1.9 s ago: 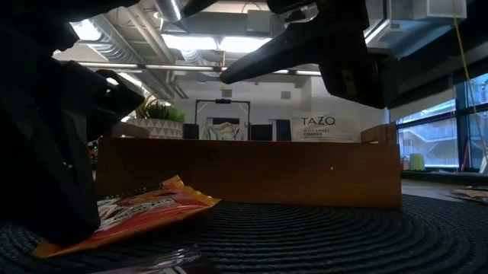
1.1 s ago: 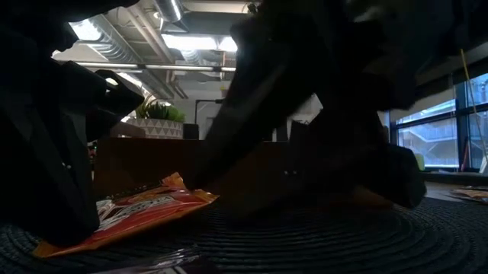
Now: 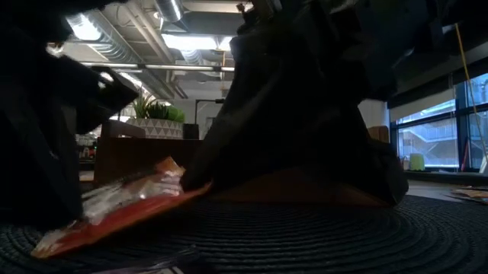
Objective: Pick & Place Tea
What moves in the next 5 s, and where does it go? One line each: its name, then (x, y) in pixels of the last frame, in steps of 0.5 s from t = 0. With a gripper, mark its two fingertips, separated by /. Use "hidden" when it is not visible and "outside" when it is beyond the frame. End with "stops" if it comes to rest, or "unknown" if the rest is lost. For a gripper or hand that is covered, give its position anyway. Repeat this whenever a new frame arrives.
orange peach tea packet: (124, 207) (183, 96) hidden hidden hidden hidden hidden hidden (194, 24) (187, 106) (178, 130)
robot's left gripper: (53, 223)/(50, 224) (122, 19)/(119, 17) outside outside outside outside outside outside (182, 2)/(182, 2) (174, 88)/(174, 88) (165, 121)/(165, 121)
robot's right gripper: (173, 172)/(175, 173) (209, 57)/(210, 58) outside outside outside outside outside outside (358, 5)/(360, 46) (367, 3)/(370, 43) (366, 7)/(369, 46)

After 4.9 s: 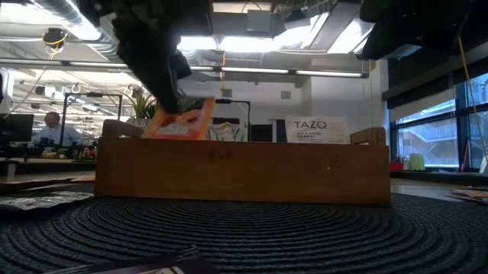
orange peach tea packet: (178, 129) (178, 135) (178, 136) (173, 147) (172, 149) (172, 149) (172, 149) (172, 149) (176, 150) (179, 151) (181, 151)
purple blackcurrant tea packet: (149, 269) (149, 269) (149, 269) (149, 269) (149, 269) (149, 269) (155, 267) (164, 265) (177, 261) (190, 258) (195, 253)
robot's left gripper: (172, 113)/(172, 113) (169, 121)/(169, 120) (173, 121)/(173, 121) (174, 117)/(172, 114) outside outside outside outside outside outside outside
robot's right gripper: (366, 7)/(369, 46) (366, 8)/(368, 46) (351, 12)/(357, 47) (351, 11)/(356, 47) outside/(335, 14) outside outside outside outside/(287, 34) outside/(304, 144) (139, 66)/(286, 267)

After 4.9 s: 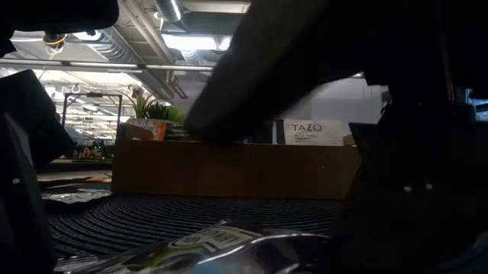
purple blackcurrant tea packet: (200, 255) (176, 245) (133, 200) (38, 52) hidden hidden hidden hidden hidden (217, 3) (228, 42)
robot's left gripper: outside outside outside outside outside outside outside outside outside outside (226, 80)/(226, 80)
robot's right gripper: (163, 89)/outside (162, 123)/(242, 228) (182, 170)/(199, 191) outside outside outside outside outside outside outside outside

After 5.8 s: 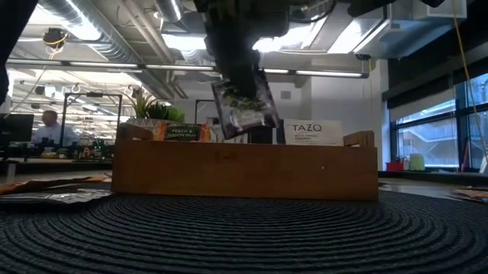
purple blackcurrant tea packet: (246, 104) (239, 137) (239, 138) (241, 144) (244, 151) stops
robot's left gripper: (251, 96)/(251, 96) (244, 127)/(244, 126) (246, 127)/(246, 126) (247, 130)/(246, 128) (245, 130)/(243, 128) (281, 62)/(281, 56) outside outside outside outside outside
robot's right gripper: outside/(351, 8) outside/(352, 8) outside/(353, 9) outside/(354, 10) outside/(357, 12) (425, 47)/(436, 58) outside outside outside outside outside

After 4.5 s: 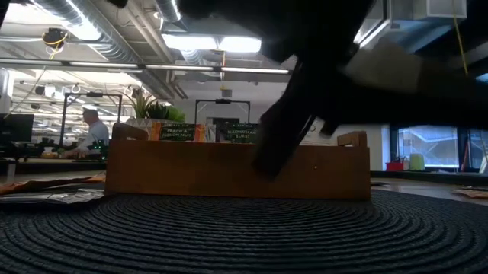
orange peach tea packet: (177, 151) (177, 151) (177, 151) (177, 151) (174, 151) (166, 151) stops
purple blackcurrant tea packet: (244, 152) (244, 152) (244, 152) (244, 152) (240, 152) (233, 152) stops
orange peach tea packet: hidden hidden hidden hidden hidden hidden hidden hidden hidden (169, 50) (170, 70)
wooden tea box: (238, 169) (238, 169) (238, 169) (238, 169) (234, 168) (225, 168) stops
robot's left gripper: outside outside outside outside outside outside outside outside outside (148, 37)/(148, 37) (152, 55)/(152, 55)
robot's right gripper: outside outside outside outside outside outside outside outside outside outside (391, 176)/(393, 180)

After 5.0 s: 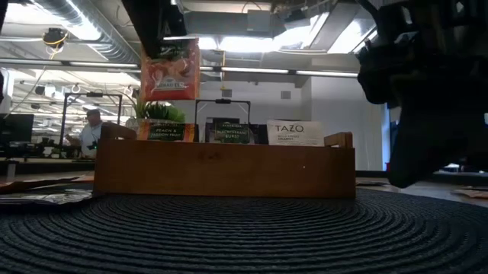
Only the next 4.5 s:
purple blackcurrant tea packet: (233, 152) (233, 152) (233, 152) (230, 152) (230, 152) (229, 152) (229, 152) (226, 152) (222, 152) (218, 152)
orange peach tea packet: (170, 70) (178, 73) (163, 114) (162, 139) (161, 146) (161, 153) (161, 155) (157, 155) (152, 154) (146, 154)
wooden tea box: (225, 168) (225, 168) (225, 168) (222, 168) (222, 168) (222, 168) (221, 168) (218, 168) (213, 168) (209, 168)
robot's left gripper: (152, 55)/(152, 55) (160, 59)/(159, 59) (148, 98)/(148, 98) (144, 132)/(143, 132) (142, 133)/(140, 132) (138, 125)/(133, 122) (153, 43)/(151, 30) (57, 89)/(52, 77) (11, 204)/(11, 207) outside
robot's right gripper: (391, 176)/(393, 180) (390, 176)/(392, 179) (391, 176)/(393, 180) (393, 177)/(395, 181) (393, 177)/(395, 181) (393, 177)/(395, 181) (393, 177)/(395, 181) (385, 165)/(387, 170) (382, 164)/(385, 168) (370, 132)/(371, 137)

